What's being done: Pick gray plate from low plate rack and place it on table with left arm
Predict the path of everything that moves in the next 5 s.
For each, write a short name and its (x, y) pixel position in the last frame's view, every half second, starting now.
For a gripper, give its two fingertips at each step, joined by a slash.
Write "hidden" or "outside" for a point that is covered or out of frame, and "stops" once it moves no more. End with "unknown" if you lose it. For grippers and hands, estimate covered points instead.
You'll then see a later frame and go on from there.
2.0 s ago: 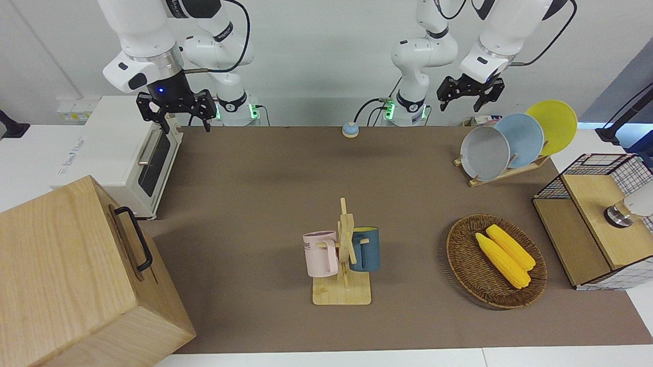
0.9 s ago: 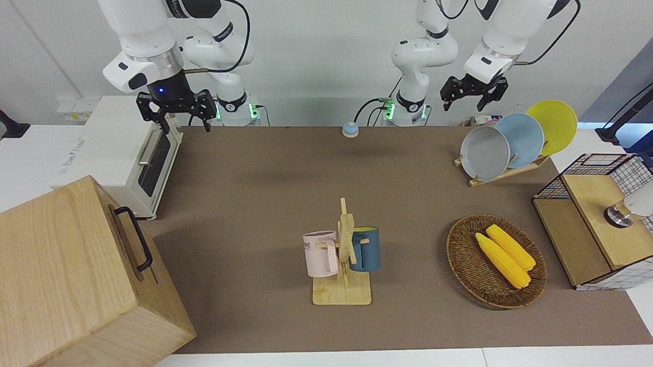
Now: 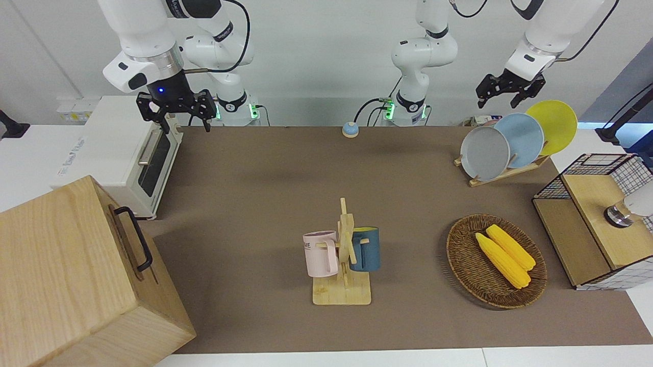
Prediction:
gray plate: (485, 153) (485, 153) (485, 153) (485, 153) (485, 153) (485, 152) (485, 152) (483, 140) (481, 126) (455, 129) (424, 134)
robot's left gripper: (485, 105)/(516, 105) (494, 127)/(523, 126) (485, 141)/(512, 139) (484, 144)/(511, 143) (489, 150)/(504, 149) (496, 150)/(498, 150) (497, 150)/(500, 150) (508, 134)/(511, 133) (499, 121)/(501, 120) (465, 119)/(468, 119) (438, 131)/(440, 131)

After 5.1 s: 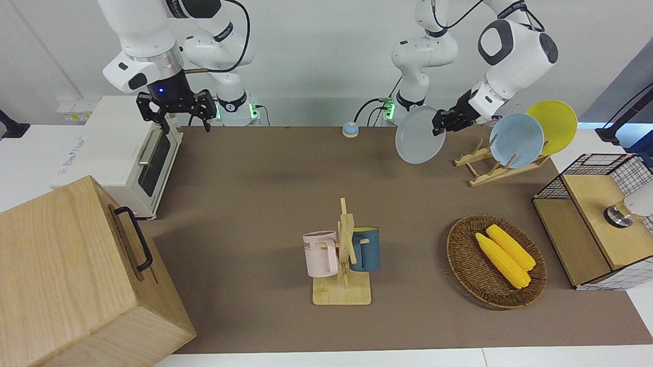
gray plate: (420, 135) (410, 148) (406, 157) (399, 163) (390, 166) (388, 168) stops
robot's left gripper: (435, 133)/(437, 134) (423, 148)/(425, 148) (416, 160)/(418, 160) (413, 163)/(414, 164) (405, 167)/(406, 168) (400, 170)/(409, 172) (399, 168)/(419, 172) (406, 162)/(428, 165) (419, 149)/(444, 152) (433, 131)/(461, 133) (442, 120)/(472, 120)

